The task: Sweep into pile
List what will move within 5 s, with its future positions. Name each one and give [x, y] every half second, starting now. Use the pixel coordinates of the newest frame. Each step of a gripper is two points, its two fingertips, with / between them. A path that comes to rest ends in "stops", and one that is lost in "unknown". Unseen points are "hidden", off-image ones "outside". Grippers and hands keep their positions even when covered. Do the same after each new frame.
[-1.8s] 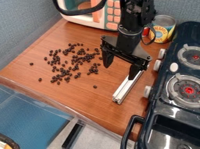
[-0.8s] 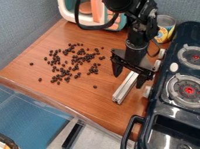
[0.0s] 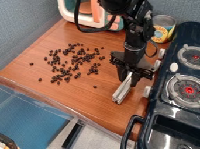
silver metal bar: [129, 82] [120, 80] [112, 78] [98, 71] [84, 64] [71, 57] [61, 57] [68, 51] [88, 59] [96, 74] [81, 75]
black beans: [72, 63] [72, 63] [72, 63] [68, 62] [64, 62] [60, 61] [55, 60] stops
black robot gripper: [122, 82]/[133, 86] [114, 78]/[125, 83] [107, 75]/[116, 80] [92, 69]/[101, 73] [78, 62]/[87, 65] [63, 56]/[73, 58] [53, 55]/[62, 57] [59, 50]/[69, 51] [79, 57]/[89, 60] [89, 70]/[98, 74] [74, 72]/[83, 75]

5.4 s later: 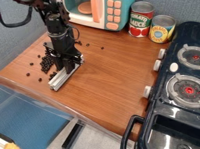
silver metal bar: [67, 72] [61, 65] [52, 62] [57, 62] [85, 63] [103, 61] [104, 54] [95, 46] [77, 46] [64, 45] [62, 39]
black beans: [53, 59] [51, 58] [47, 58] stops
black robot gripper: [60, 70]/[69, 73] [53, 63]/[62, 67] [43, 60]/[52, 64] [49, 60]/[58, 64] [77, 62]/[86, 65] [96, 60]/[105, 63] [98, 54]/[108, 56] [90, 47]/[100, 48] [73, 48]/[83, 47] [60, 47]/[70, 46] [58, 40]/[68, 39]

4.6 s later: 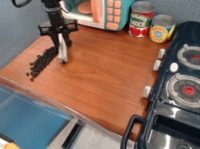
silver metal bar: [62, 45] [62, 37] [72, 36] [79, 38] [75, 40] [68, 43] [62, 45] [64, 45] [78, 51] [78, 67] [71, 74]
black robot gripper: [58, 47]/[68, 46] [58, 39]/[68, 37] [67, 38]/[77, 37] [75, 39]/[85, 38] [71, 42]/[80, 40] [64, 44]/[73, 42] [58, 47]/[68, 44] [59, 48]/[70, 45] [73, 52]/[84, 52] [73, 66]/[83, 69] [64, 70]/[74, 75]

